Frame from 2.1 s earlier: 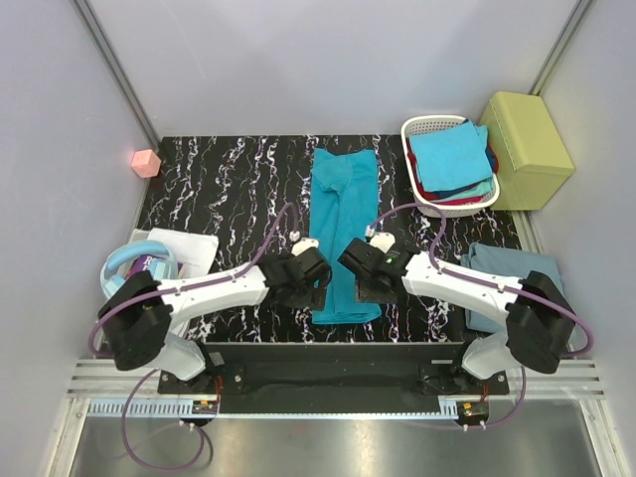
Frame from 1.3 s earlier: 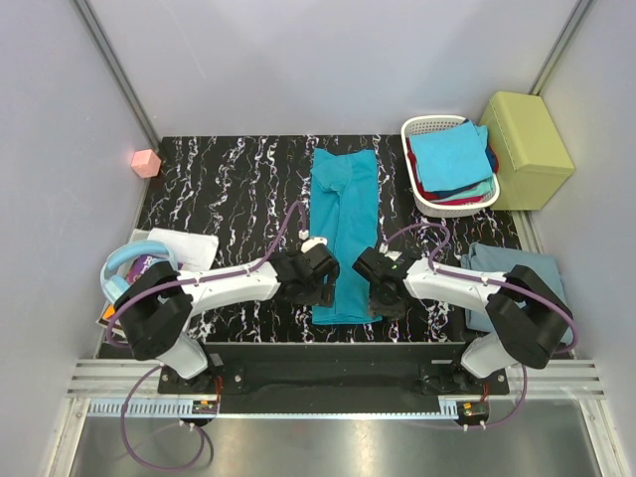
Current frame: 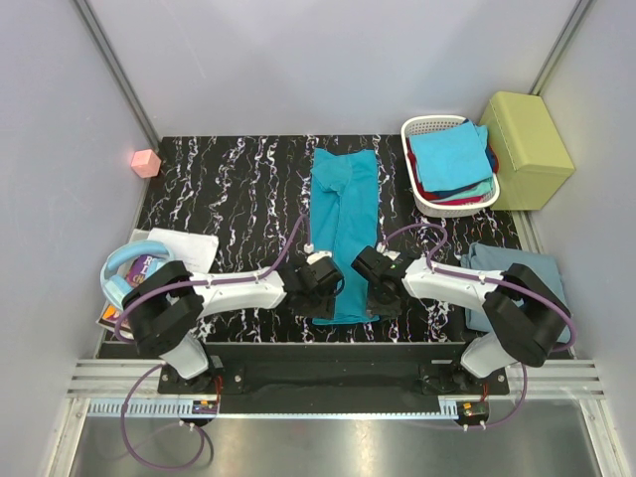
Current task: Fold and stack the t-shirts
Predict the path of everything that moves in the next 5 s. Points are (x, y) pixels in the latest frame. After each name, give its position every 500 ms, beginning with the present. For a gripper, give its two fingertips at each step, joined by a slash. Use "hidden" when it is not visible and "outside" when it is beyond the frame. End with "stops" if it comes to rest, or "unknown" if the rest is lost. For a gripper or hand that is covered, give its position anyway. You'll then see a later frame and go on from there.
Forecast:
robot's left gripper: (313, 314)/(331, 316) (305, 317)/(323, 319) (304, 319)/(324, 321) (305, 309)/(326, 311) (303, 308)/(322, 311) (310, 311)/(323, 313) (314, 317)/(322, 318) (317, 318)/(321, 318) (313, 316)/(313, 316) (313, 302)/(313, 302) (308, 310)/(308, 310)
robot's right gripper: (372, 315)/(381, 317) (373, 313)/(386, 314) (373, 313)/(385, 314) (373, 313)/(385, 314) (372, 312)/(384, 313) (372, 312)/(384, 313) (372, 312)/(384, 313) (376, 311)/(376, 311) (382, 310)/(382, 310) (384, 301)/(384, 301) (389, 306)/(389, 306)

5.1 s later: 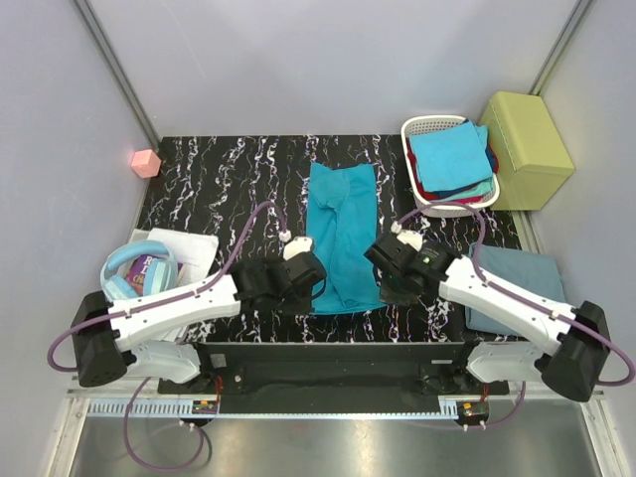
teal t-shirt: (343, 241) (343, 230) (344, 220) (343, 214) (343, 209) stops
robot's left gripper: (308, 306)/(308, 306) (304, 264)/(304, 264) (311, 235)/(311, 235) (307, 221)/(307, 221) (313, 212)/(313, 212) (296, 205)/(319, 204) (316, 238)/(325, 238) (321, 247)/(325, 247) (320, 247)/(324, 247) (311, 245)/(326, 246) (304, 248)/(324, 249)
robot's right gripper: (387, 300)/(387, 300) (379, 262)/(379, 262) (381, 230)/(381, 230) (375, 213)/(375, 213) (377, 214)/(377, 214) (369, 209)/(385, 211) (373, 231)/(373, 231) (356, 216)/(356, 216) (350, 196)/(350, 196) (358, 198)/(369, 200) (373, 228)/(391, 230)

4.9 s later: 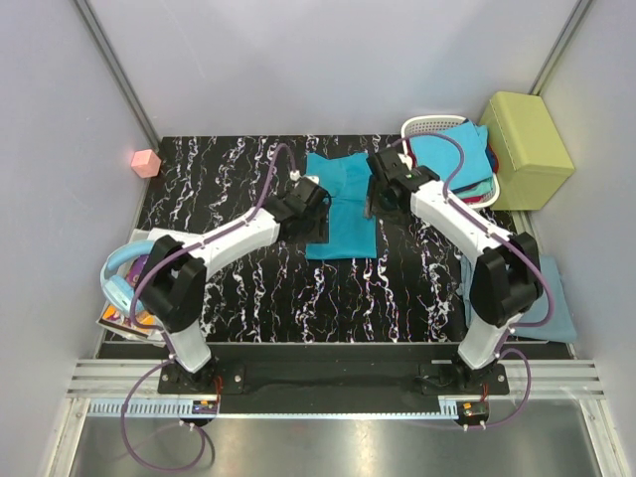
teal t-shirt: (341, 207) (340, 207) (340, 207) (339, 206) (339, 206) (338, 205) (338, 214) (336, 236) (333, 259) (331, 245) (330, 238)
robot's left gripper: (304, 240)/(325, 240) (306, 269)/(325, 270) (304, 259)/(325, 260) (294, 256)/(314, 256) (301, 257)/(314, 256) (309, 254)/(310, 254) (310, 265)/(310, 265) (311, 310)/(311, 310) (308, 318)/(309, 318) (310, 277)/(311, 277) (301, 252)/(302, 252)
robot's right gripper: (370, 218)/(389, 221) (378, 259)/(393, 261) (368, 248)/(383, 250) (366, 253)/(380, 254) (366, 253)/(376, 255) (368, 253)/(368, 253) (372, 261)/(372, 261) (377, 304)/(377, 304) (380, 300)/(380, 300) (370, 259)/(370, 259) (374, 233)/(374, 233)

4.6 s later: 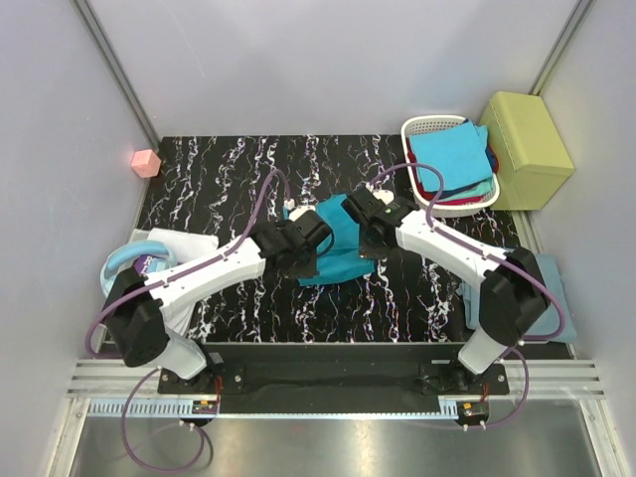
teal t-shirt: (331, 242) (330, 237) (328, 238) (323, 255) (321, 247) (319, 237) (317, 214) (315, 208) (314, 203) (310, 200) (308, 193)
robot's left gripper: (308, 274)/(309, 274) (301, 251)/(302, 251) (297, 285)/(297, 285) (290, 309)/(290, 309) (289, 284)/(289, 284) (286, 259)/(286, 259) (285, 230)/(285, 230) (282, 222)/(283, 222) (278, 197)/(279, 197) (275, 193)/(275, 193) (271, 177)/(271, 176)
robot's right gripper: (371, 257)/(371, 257) (374, 233)/(374, 233) (379, 278)/(379, 278) (375, 291)/(375, 291) (369, 260)/(369, 260) (364, 233)/(364, 233) (361, 209)/(361, 209) (362, 206)/(362, 206) (358, 180)/(358, 180) (348, 181)/(348, 181) (345, 165)/(345, 165)

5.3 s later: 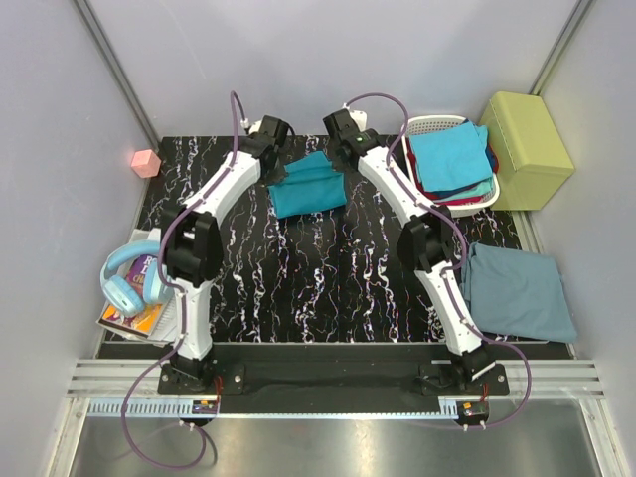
robot's left gripper: (273, 182)/(273, 182) (274, 186)/(274, 186) (260, 180)/(271, 176) (251, 190)/(269, 183) (257, 190)/(272, 184) (260, 199)/(271, 194) (290, 215)/(297, 213) (341, 230)/(348, 229) (292, 203)/(299, 201) (273, 192)/(281, 190) (266, 201)/(272, 199)
robot's right gripper: (346, 169)/(346, 169) (346, 175)/(346, 175) (341, 169)/(352, 170) (346, 180)/(362, 181) (314, 198)/(329, 197) (310, 209)/(324, 207) (325, 206)/(341, 204) (338, 213)/(353, 211) (342, 207)/(358, 204) (351, 214)/(368, 211) (360, 221)/(377, 217)

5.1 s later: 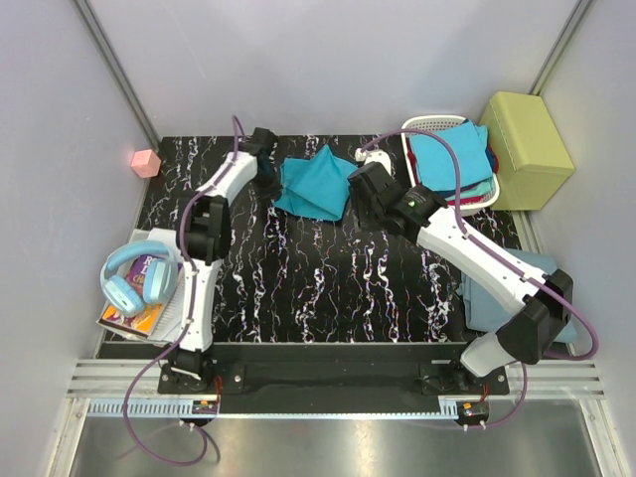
teal t-shirt: (314, 186) (323, 182) (323, 182) (326, 183) (325, 183) (324, 183) (324, 183) (324, 200) (324, 218) (320, 224) (319, 224)
robot's left gripper: (273, 204)/(278, 203) (311, 225)/(316, 224) (366, 242)/(371, 243) (282, 186)/(289, 184) (282, 195)/(289, 193) (275, 186)/(282, 184) (282, 189)/(287, 188) (296, 215)/(296, 215) (288, 248)/(290, 248) (263, 222)/(290, 217) (250, 230)/(275, 225)
robot's right gripper: (361, 220)/(378, 217) (363, 223)/(380, 220) (366, 224)/(384, 221) (374, 213)/(391, 213) (371, 209)/(389, 209) (369, 212)/(387, 211) (369, 213)/(386, 212) (367, 216)/(383, 215) (364, 226)/(380, 226) (348, 220)/(363, 220) (337, 224)/(351, 223)

